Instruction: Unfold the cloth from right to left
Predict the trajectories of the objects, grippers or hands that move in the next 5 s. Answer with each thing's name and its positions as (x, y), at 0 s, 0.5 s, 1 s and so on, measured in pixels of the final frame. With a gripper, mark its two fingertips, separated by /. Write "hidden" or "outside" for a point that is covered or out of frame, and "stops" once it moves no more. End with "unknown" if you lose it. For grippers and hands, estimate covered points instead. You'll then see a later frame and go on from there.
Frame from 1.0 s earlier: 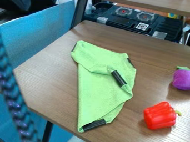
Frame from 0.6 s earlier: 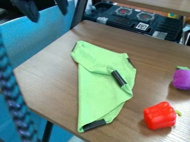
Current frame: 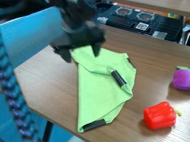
green cloth with black tape: (101, 84) (101, 84) (101, 84) (101, 84) (101, 84) (101, 83) (98, 83) (95, 83) (91, 83) (81, 84) (70, 86)
black robot gripper: (69, 62)/(96, 57) (86, 74)/(110, 69) (101, 76)/(122, 70) (107, 79)/(127, 74) (110, 83)/(125, 79) (118, 74)/(125, 72) (98, 69)/(103, 68) (71, 66)/(76, 65) (43, 63)/(48, 62) (23, 66)/(29, 65) (9, 63)/(18, 63)

